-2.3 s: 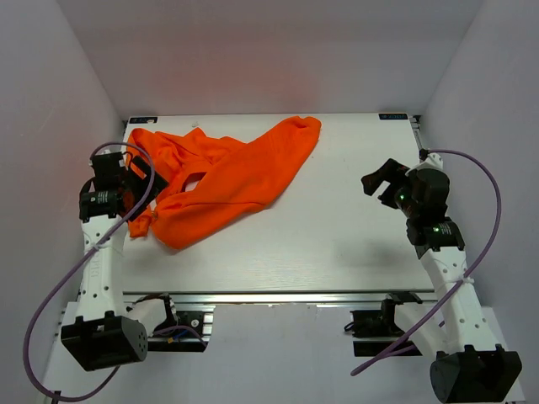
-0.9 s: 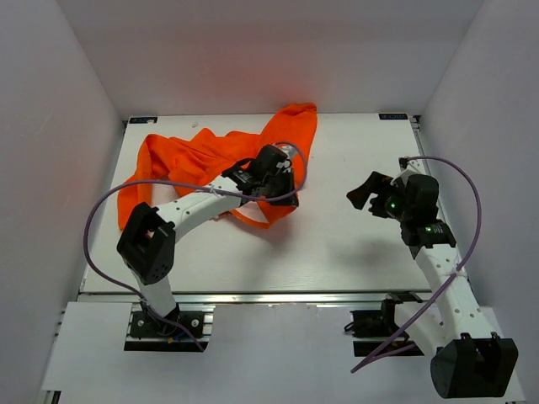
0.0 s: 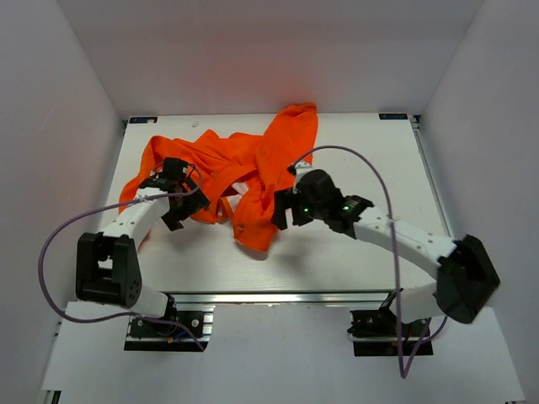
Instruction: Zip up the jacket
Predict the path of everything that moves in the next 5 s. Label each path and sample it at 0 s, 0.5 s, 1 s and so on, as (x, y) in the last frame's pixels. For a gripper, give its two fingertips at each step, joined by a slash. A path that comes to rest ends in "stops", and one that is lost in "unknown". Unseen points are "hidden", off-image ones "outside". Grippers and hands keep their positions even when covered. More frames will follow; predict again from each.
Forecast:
orange jacket: (229, 173) (230, 169) (241, 168) (258, 184) (268, 202) (265, 202) (265, 202) (264, 189) (264, 177) stops
robot's left gripper: (182, 225)/(203, 209) (203, 207)/(203, 206) (189, 134)/(189, 134) (130, 69)/(130, 69) (202, 85)/(203, 85) (222, 150)/(244, 141) (231, 193)/(254, 185) (226, 187)/(248, 178) (216, 186)/(238, 178) (188, 231)/(211, 216) (185, 228)/(208, 212)
robot's right gripper: (273, 219)/(295, 212) (269, 217)/(269, 217) (310, 155)/(310, 155) (437, 90)/(437, 90) (356, 96)/(356, 96) (314, 159)/(335, 162) (319, 222)/(343, 226) (319, 201)/(342, 206) (305, 177)/(329, 177) (265, 160)/(288, 163) (282, 165)/(283, 166)

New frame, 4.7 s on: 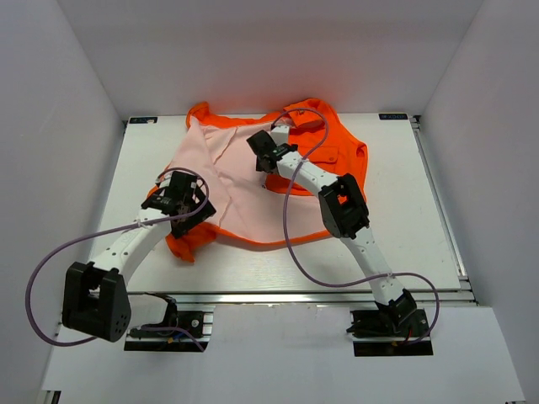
robot's left gripper: (187, 230)/(210, 214) (184, 226)/(206, 210) (182, 207)/(204, 190) (155, 220)/(173, 199) (139, 229)/(153, 208) (149, 202)/(149, 202) (180, 158)/(180, 158) (271, 228)/(271, 228) (212, 223)/(240, 213) (144, 222)/(159, 201) (155, 206)/(157, 204)
robot's right gripper: (269, 166)/(290, 169) (283, 165)/(283, 165) (296, 151)/(296, 151) (308, 197)/(308, 197) (273, 222)/(292, 211) (292, 201)/(315, 192) (307, 214)/(330, 209) (318, 212)/(343, 211) (317, 218)/(342, 217) (308, 220)/(332, 218) (314, 209)/(336, 210)

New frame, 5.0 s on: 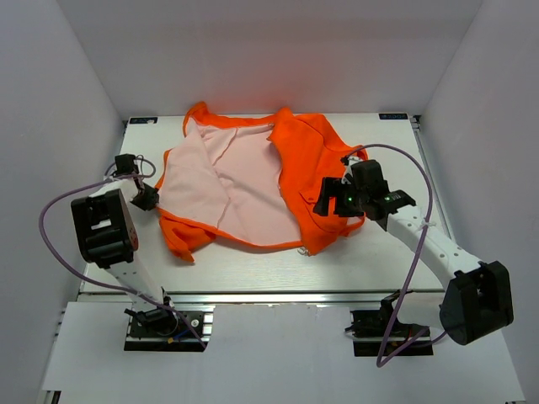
orange jacket: (262, 181) (261, 180) (268, 183) (270, 195) (271, 195) (272, 195) (275, 183) stops
robot's left gripper: (155, 206)/(157, 204) (153, 178)/(153, 178) (259, 203)/(259, 203) (263, 253)/(289, 267) (257, 222)/(283, 224) (253, 215)/(275, 210) (250, 182)/(271, 176) (220, 188)/(244, 183) (217, 202)/(241, 196) stops
robot's right gripper: (314, 209)/(336, 210) (316, 206)/(338, 206) (323, 214)/(347, 214) (324, 219)/(347, 219) (314, 225)/(335, 224) (306, 234)/(327, 233) (296, 222)/(317, 213) (296, 229)/(316, 221) (302, 234)/(317, 228) (306, 229)/(306, 229) (303, 229)/(303, 229)

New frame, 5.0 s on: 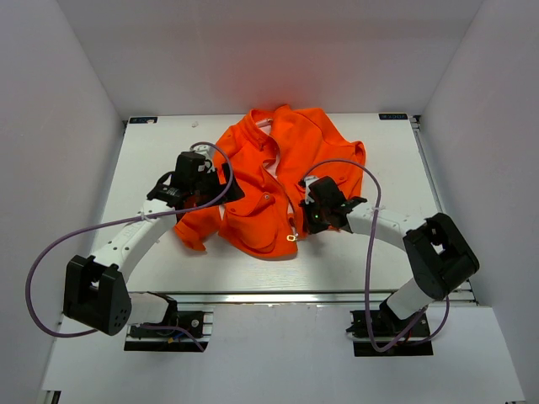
robot's left gripper: (220, 200)/(243, 194) (221, 200)/(245, 195) (221, 200)/(244, 195) (217, 201)/(241, 196) (214, 202)/(238, 197) (242, 209)/(264, 208) (274, 240)/(297, 242) (279, 253)/(293, 254) (277, 260)/(291, 260) (269, 258)/(295, 256) (263, 251)/(290, 250)
robot's right gripper: (303, 229)/(303, 229) (298, 232)/(309, 228) (298, 234)/(311, 229) (297, 231)/(307, 227) (306, 232)/(306, 232) (314, 219)/(314, 219) (332, 220)/(332, 220) (334, 224)/(334, 224) stops

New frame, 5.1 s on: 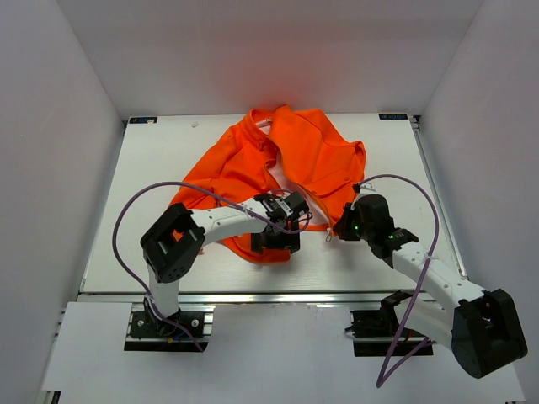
robot's left gripper: (263, 252)/(290, 251) (263, 256)/(284, 256) (275, 256)/(275, 256) (284, 239)/(284, 239) (279, 213)/(279, 213) (291, 198)/(291, 198) (291, 191)/(291, 191) (292, 186)/(292, 186) stops
robot's right gripper: (335, 227)/(335, 227) (335, 228)/(335, 228) (335, 228)/(335, 228) (326, 227)/(326, 227) (321, 221)/(321, 221) (313, 212)/(313, 212) (308, 199)/(308, 199) (309, 196)/(309, 196) stops

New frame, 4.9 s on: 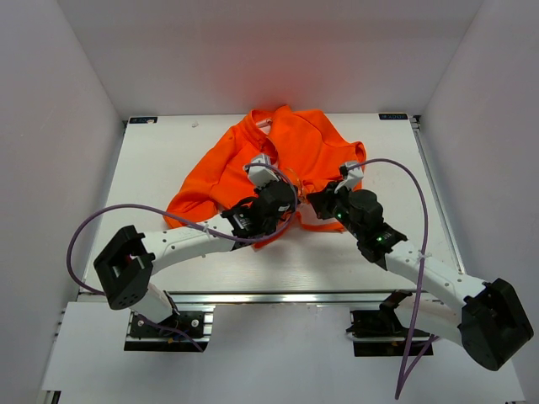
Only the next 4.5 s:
robot's left gripper: (295, 187)/(295, 187) (296, 188)/(296, 188) (296, 189)/(296, 189) (299, 194)/(299, 194) (298, 201)/(298, 201) (294, 204)/(294, 204) stops
robot's right gripper: (308, 194)/(308, 194) (307, 193)/(307, 193) (307, 192)/(307, 192) (309, 194)/(309, 194) (306, 194)/(306, 194) (301, 187)/(301, 187) (301, 202)/(302, 202) (303, 211)/(312, 209) (296, 232)/(308, 226) (293, 227)/(306, 223)

